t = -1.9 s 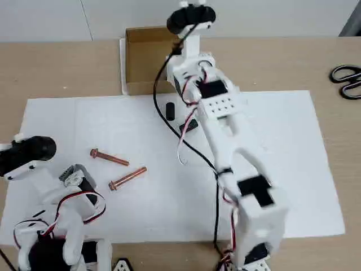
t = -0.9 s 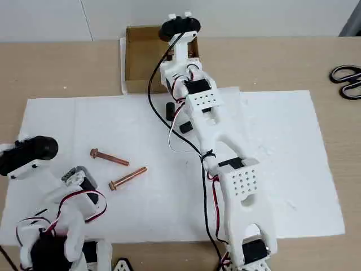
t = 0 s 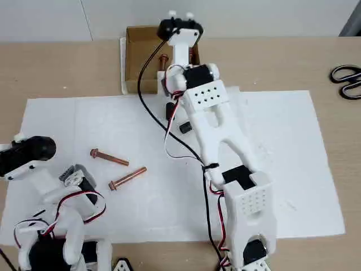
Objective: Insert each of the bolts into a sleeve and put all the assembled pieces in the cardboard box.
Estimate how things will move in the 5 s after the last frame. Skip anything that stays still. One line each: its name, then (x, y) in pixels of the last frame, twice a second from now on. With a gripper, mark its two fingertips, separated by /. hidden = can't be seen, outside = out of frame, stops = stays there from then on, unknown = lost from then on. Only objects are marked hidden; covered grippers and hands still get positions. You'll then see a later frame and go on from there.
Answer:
copper bolt: (162, 68) (170, 67) hidden hidden hidden hidden hidden (170, 67) stops
black sleeve: (170, 111) (170, 111) (170, 111) (170, 111) (170, 111) (170, 111) (169, 119) (168, 128) (169, 133) (170, 137) (171, 141)
right gripper: (166, 94)/(184, 90) (162, 106)/(182, 102) (159, 115)/(178, 111) (158, 116)/(178, 112) (163, 117)/(181, 115) (162, 120)/(180, 117) (161, 126)/(180, 122) (160, 132)/(180, 127) (161, 136)/(181, 131) (162, 139)/(181, 135) (162, 141)/(181, 137)

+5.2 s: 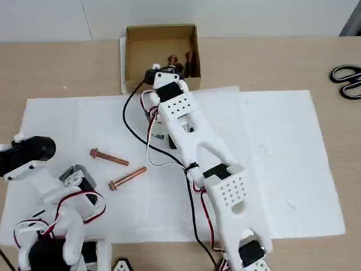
black sleeve: (171, 141) (170, 142) (172, 138) (192, 132) (229, 145) (252, 169) (260, 182) stops
left gripper: (74, 166)/(78, 165) (74, 166)/(78, 165) (69, 162)/(73, 161) (59, 152)/(63, 151) (61, 150)/(65, 149) (73, 161)/(78, 160) (81, 160)/(90, 155) (88, 154)/(104, 143) (93, 159)/(110, 148) (93, 159)/(107, 150) (94, 155)/(104, 148)
right gripper: (162, 139)/(180, 136) (163, 141)/(177, 138) (166, 137)/(177, 134) (186, 129)/(198, 129) (223, 139)/(235, 144) (246, 162)/(258, 169) (254, 174)/(266, 181) stops

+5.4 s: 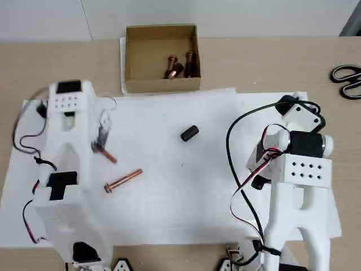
copper bolt: (103, 151) (96, 112) (55, 94) (54, 140) (68, 167) (97, 158) (115, 158) (130, 163) (144, 168) (146, 180) (153, 186)
black sleeve: (260, 181) (256, 164) (237, 160) (216, 169) (185, 178) (163, 185) (159, 187) stops
left gripper: (95, 151)/(102, 147) (86, 112)/(93, 105) (56, 92)/(64, 88) (48, 138)/(57, 132) (59, 164)/(69, 159) (90, 154)/(100, 150) (108, 154)/(119, 151) (123, 158)/(134, 156) (137, 163)/(148, 161) (138, 175)/(149, 172) (144, 183)/(155, 181)
right gripper: (254, 173)/(266, 180) (249, 159)/(262, 164) (229, 161)/(243, 159) (207, 170)/(222, 166) (178, 181)/(191, 174) (156, 189)/(169, 178) (152, 192)/(164, 179) stops

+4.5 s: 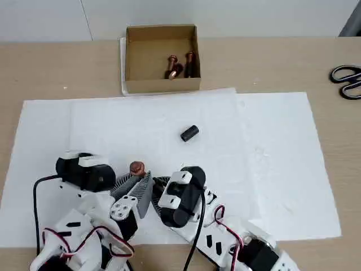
copper bolt: (146, 180) (153, 186) (157, 187) (161, 188) (161, 188) (190, 164) (210, 137) (222, 85) (211, 47) (182, 51) (169, 50)
black sleeve: (159, 188) (159, 189) (160, 189) (162, 189) (162, 189) (190, 165) (210, 137) (222, 86) (211, 49) (182, 52) (169, 52)
left gripper: (138, 175)/(149, 172) (144, 183)/(155, 181) (142, 179)/(158, 182) (139, 175)/(162, 182) (111, 157)/(126, 158) (73, 152)/(78, 151) (90, 170)/(95, 169) (92, 172)/(97, 171) (94, 176)/(99, 175) stops
right gripper: (151, 193)/(163, 179) (152, 193)/(164, 180) (153, 193)/(164, 178) (153, 192)/(165, 177) (152, 191)/(165, 177) (183, 167)/(196, 158) (202, 136)/(217, 128) (212, 82)/(228, 78) (202, 47)/(217, 45) (175, 52)/(188, 50) (162, 54)/(174, 51)

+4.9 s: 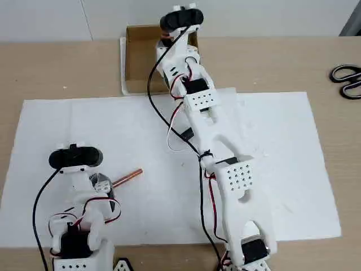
copper bolt: (170, 47) (165, 61) (157, 61) stops
copper bolt: (123, 181) (123, 181) (123, 181) (123, 181) (123, 181) (123, 181) (123, 181) (123, 180) (121, 178) (119, 176) (117, 174)
black sleeve: (170, 49) (165, 63) (152, 62) stops
right gripper: (163, 51)/(175, 48) (160, 64)/(171, 62) (158, 63)/(176, 59) (166, 79)/(184, 75) (174, 94)/(192, 91) (178, 104)/(197, 104) (182, 116)/(201, 118) (184, 131)/(200, 136) (182, 129)/(197, 135) (181, 127)/(193, 135) (180, 126)/(191, 134)

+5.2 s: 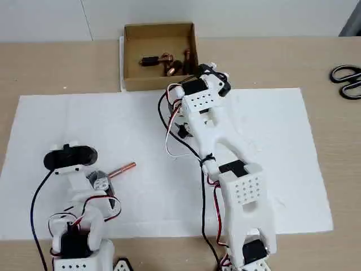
black sleeve: (186, 130) (196, 133) (206, 135) (206, 135) (208, 135) (215, 138) (219, 147) (221, 154) stops
left gripper: (95, 172)/(99, 171) (61, 150)/(65, 149) (31, 145)/(35, 144) (38, 157)/(42, 155) (61, 151)/(66, 150) (81, 139)/(86, 139) (86, 141)/(90, 144) (87, 155)/(92, 163) (100, 167)/(105, 182) (102, 167)/(108, 185) (105, 168)/(112, 189)
right gripper: (180, 126)/(190, 134) (190, 128)/(201, 135) (200, 130)/(212, 137) (200, 130)/(212, 137) (202, 130)/(213, 136) (209, 135)/(220, 138) (213, 145)/(225, 146) (215, 153)/(226, 152) (217, 156)/(228, 154) stops

